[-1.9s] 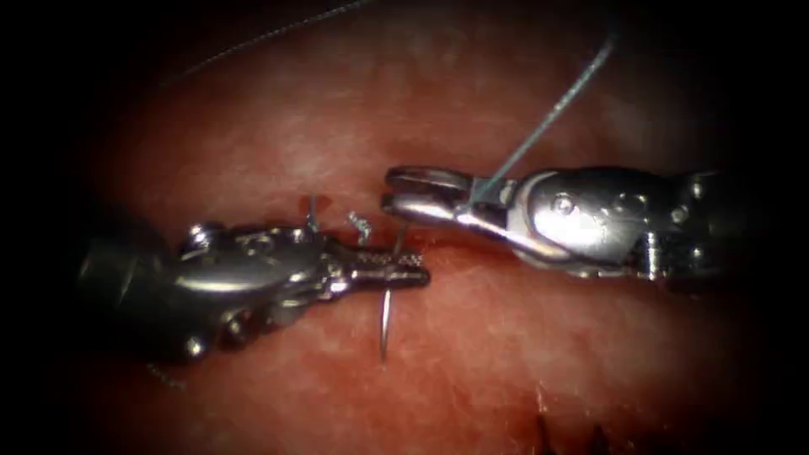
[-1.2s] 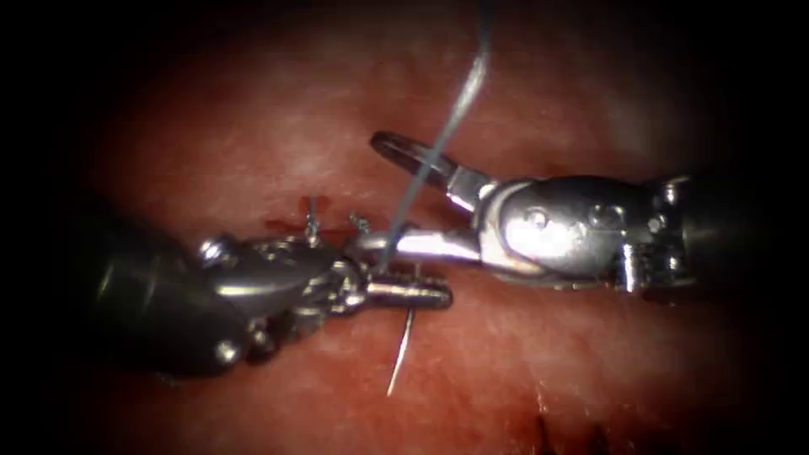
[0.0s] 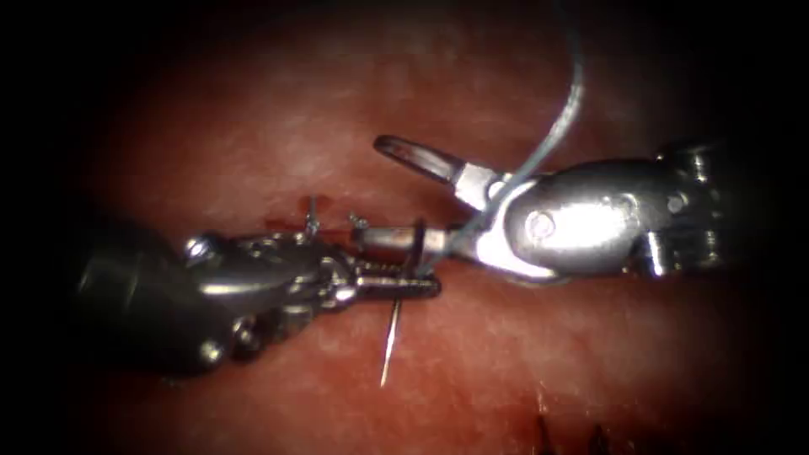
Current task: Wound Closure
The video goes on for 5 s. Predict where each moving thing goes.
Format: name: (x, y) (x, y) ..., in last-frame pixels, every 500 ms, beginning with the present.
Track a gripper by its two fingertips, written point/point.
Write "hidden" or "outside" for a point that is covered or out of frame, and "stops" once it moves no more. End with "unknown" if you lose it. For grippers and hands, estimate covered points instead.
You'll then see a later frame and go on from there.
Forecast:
curved suture needle: (403, 298) (404, 300) (425, 284) (437, 214) (429, 171) (421, 183) (413, 196) (413, 231) (412, 265) (404, 292) (413, 289)
blue-grey suture thread: (578, 70) (583, 66) (607, 61) (570, 51) (511, 57) (476, 70) (441, 82) (426, 154) (411, 225) (398, 265) (403, 226)
left gripper: (434, 276)/(440, 288) (437, 274)/(444, 288) (369, 197)/(429, 316) (417, 263)/(436, 334) (441, 317)/(453, 373) (437, 313)/(447, 368) (432, 310)/(441, 363) (420, 300)/(427, 351) (407, 289)/(413, 339) (399, 293)/(409, 341) (401, 292)/(411, 341)
right gripper: (375, 142)/(358, 236) (363, 190)/(356, 224) (386, 178)/(379, 211) (394, 125)/(391, 155) (382, 99)/(380, 126) (375, 112)/(375, 138) (369, 126)/(369, 150) (367, 171)/(367, 191) (364, 216)/(364, 231) (360, 253)/(361, 269) (369, 246)/(369, 264)

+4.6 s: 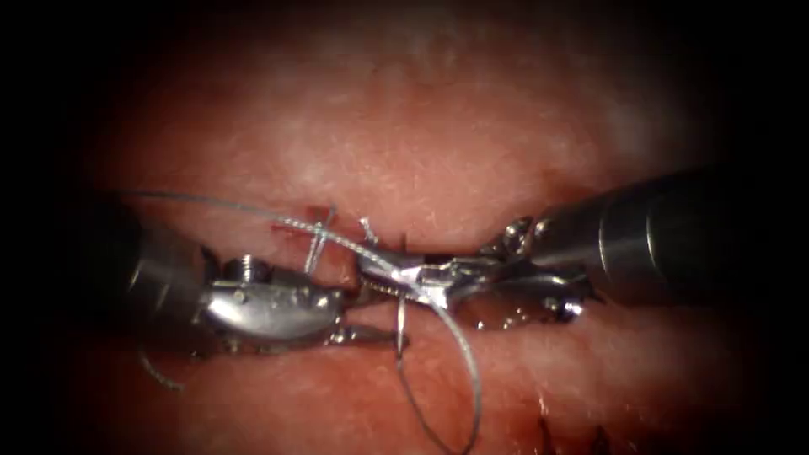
curved suture needle: (402, 297) (415, 288) (429, 278) (444, 244) (459, 210) (459, 182) (439, 163) (422, 171) (416, 212) (419, 266) (419, 268)
blue-grey suture thread: (396, 273) (405, 215) (415, 157) (463, 106) (511, 56) (555, 29) (594, 38) (509, 19) (475, 16) (392, 26) (357, 28)
left gripper: (397, 293)/(408, 341) (402, 292)/(412, 341) (407, 291)/(416, 340) (411, 289)/(420, 338) (416, 288)/(425, 336) (418, 287)/(427, 335) (417, 287)/(426, 335) (416, 289)/(425, 337) (411, 290)/(421, 337) (407, 291)/(419, 336) (415, 291)/(419, 346)
right gripper: (359, 260)/(360, 277) (371, 242)/(372, 261) (383, 224)/(383, 245) (397, 187)/(395, 211) (411, 150)/(407, 176) (419, 116)/(414, 144) (416, 88)/(411, 115) (391, 83)/(386, 105) (375, 125)/(371, 144) (381, 183)/(377, 203) (414, 183)/(408, 213)

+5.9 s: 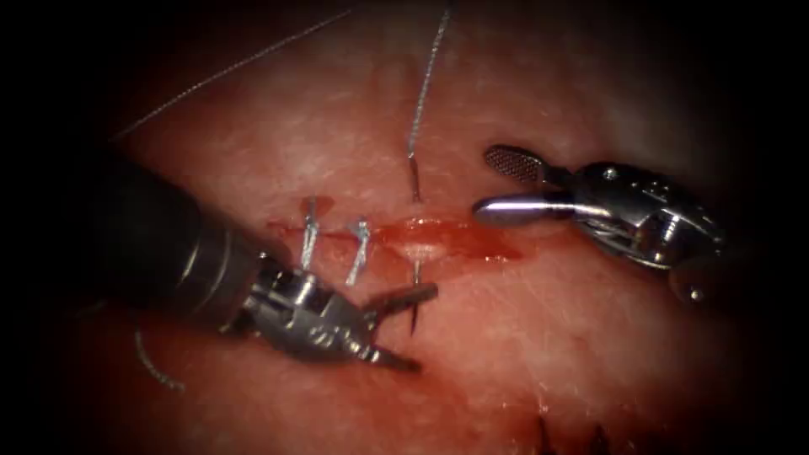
curved suture needle: (416, 245) (423, 266) (430, 287) (433, 351) (417, 213) (418, 201) (430, 227) (442, 251) (455, 276) (477, 265) (492, 249)
blue-grey suture thread: (322, 25) (329, 37) (335, 49) (319, 88) (351, 129) (348, 135) (343, 135) (341, 134) (339, 133) (353, 138) (370, 147)
left gripper: (436, 291)/(421, 368) (452, 318)/(444, 373) (469, 345)/(466, 378) (473, 426)/(472, 436) (470, 296)/(468, 322) (472, 292)/(470, 321) (479, 295)/(470, 347) (487, 289)/(470, 370) (495, 282)/(470, 392) (447, 270)/(435, 335) (403, 257)/(406, 271)
right gripper: (485, 154)/(474, 207) (482, 155)/(470, 210) (479, 155)/(467, 213) (478, 160)/(466, 218) (473, 189)/(472, 252) (485, 193)/(489, 252) (470, 204)/(474, 250) (448, 218)/(450, 250) (427, 232)/(426, 250) (449, 202)/(447, 218) (471, 166)/(469, 183)

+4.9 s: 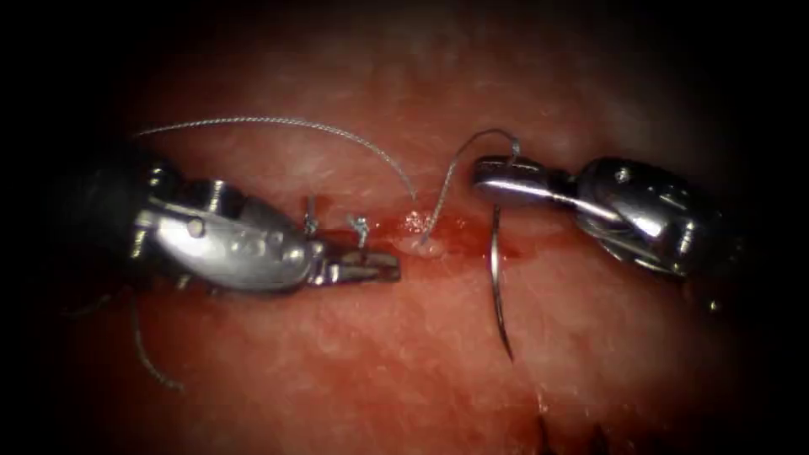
curved suture needle: (497, 250) (474, 245) (473, 240) (464, 236) (433, 209) (412, 200) (410, 221) (404, 245) (409, 239) (408, 232) (404, 227)
blue-grey suture thread: (367, 144) (386, 157) (379, 154) (379, 168) (379, 171) (373, 178) (355, 180) (343, 186) (325, 178) (313, 171) (310, 172)
left gripper: (397, 259)/(399, 273) (429, 250)/(432, 262) (423, 246)/(427, 255) (410, 241)/(414, 249) (402, 261)/(402, 272) (393, 274)/(389, 284) (394, 285)/(390, 294) (399, 297)/(397, 308) (417, 330)/(417, 342) (419, 339)/(420, 352) (402, 340)/(402, 353)
right gripper: (475, 168)/(474, 186) (453, 157)/(449, 173) (454, 150)/(449, 169) (445, 146)/(440, 166) (416, 113)/(409, 135) (391, 109)/(384, 130) (383, 136)/(377, 157) (374, 174)/(367, 194) (379, 166)/(372, 187) (382, 154)/(376, 177) (382, 148)/(375, 168)

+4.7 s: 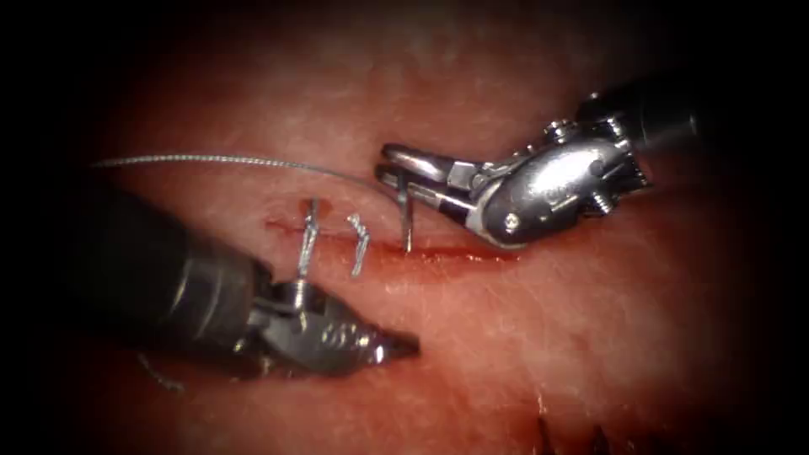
curved suture needle: (407, 230) (405, 227) (407, 227) (405, 232) (404, 233) (403, 233) (397, 248) (402, 291) (412, 279) (415, 254) (416, 255)
blue-grey suture thread: (308, 168) (313, 169) (321, 162) (317, 158) (316, 152) (315, 146) (312, 135) (327, 123) (394, 93) (434, 101) (460, 118)
left gripper: (418, 340)/(418, 353) (405, 333)/(405, 345) (413, 315)/(412, 326) (411, 317)/(410, 328) (411, 316)/(409, 327) (409, 316)/(407, 326) (401, 321)/(398, 330) (391, 317)/(389, 326) (390, 296)/(388, 314) (411, 297)/(408, 346) (443, 316)/(442, 338)
right gripper: (383, 150)/(377, 173) (384, 144)/(378, 165) (389, 134)/(383, 158) (389, 137)/(382, 160) (389, 133)/(383, 155) (387, 132)/(381, 154) (376, 158)/(370, 179) (385, 203)/(380, 235) (427, 196)/(414, 262) (495, 171)/(483, 233) (485, 173)/(472, 235)

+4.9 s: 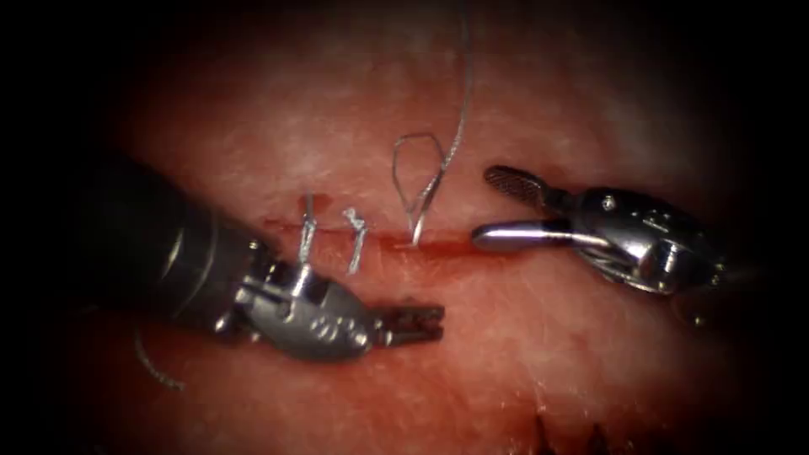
curved suture needle: (416, 250) (415, 299) (412, 368) (404, 376) (400, 379) (364, 364) (271, 293) (157, 227) hidden (91, 205) (131, 205)
blue-grey suture thread: (461, 116) (433, 112) (383, 96) (374, 94) (361, 87) (356, 91) (376, 129) (304, 119) (298, 119) (297, 131) (274, 196)
left gripper: (444, 312)/(442, 334) (445, 356)/(444, 379) (450, 425)/(447, 447) (436, 450)/(430, 453) (418, 453)/(412, 453) (374, 453)/(370, 453) (308, 387)/(309, 428) (159, 272)/(161, 305) (95, 233)/(97, 250) (110, 238)/(113, 265) (155, 249)/(158, 276)
right gripper: (485, 173)/(473, 236) (482, 177)/(469, 241) (466, 204)/(456, 276) (408, 266)/(407, 350) (384, 272)/(379, 336) (386, 307)/(384, 318) (383, 308)/(377, 336) (341, 295)/(320, 378) (394, 262)/(375, 330) (383, 303)/(380, 315) (372, 369)/(369, 382)

